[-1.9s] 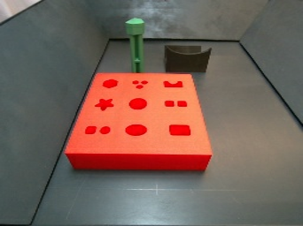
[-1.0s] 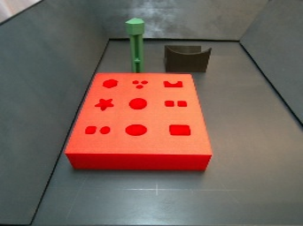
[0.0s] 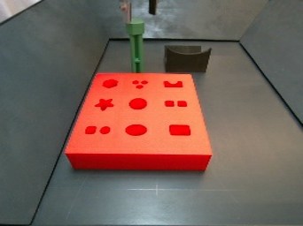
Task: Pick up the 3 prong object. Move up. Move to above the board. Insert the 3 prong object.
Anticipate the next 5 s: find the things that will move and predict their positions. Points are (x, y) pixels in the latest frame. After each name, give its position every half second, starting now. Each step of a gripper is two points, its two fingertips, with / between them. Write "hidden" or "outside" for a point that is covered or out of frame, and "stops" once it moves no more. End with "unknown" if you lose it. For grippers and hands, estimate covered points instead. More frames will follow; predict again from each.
green three-prong peg: (136, 48) (136, 48) (135, 48) (135, 47) (135, 46) (133, 31) (123, 11) (119, 2) stops
gripper: (152, 16)/(131, 23) (148, 32)/(130, 41) (143, 35)/(135, 40) (143, 35)/(134, 39) (143, 34)/(134, 39) (143, 17)/(134, 21) outside outside stops

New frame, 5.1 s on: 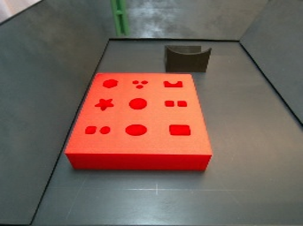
green three-prong peg: (119, 2) (119, 2) (119, 2) (119, 2) (119, 2) (120, 2) (129, 0) (141, 0) (143, 0) (141, 3) (145, 17)

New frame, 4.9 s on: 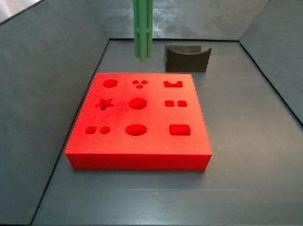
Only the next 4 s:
green three-prong peg: (143, 15) (153, 27) (151, 33) (149, 38) (146, 42) (143, 45) (141, 46) (140, 47) (140, 49)
gripper: outside (167, 8)/(145, 7) (164, 17)/(143, 16) (161, 24)/(140, 23) (159, 29)/(138, 28) (154, 33)/(134, 31) (153, 34)/(133, 32) (153, 34)/(133, 32) (152, 37)/(132, 35)

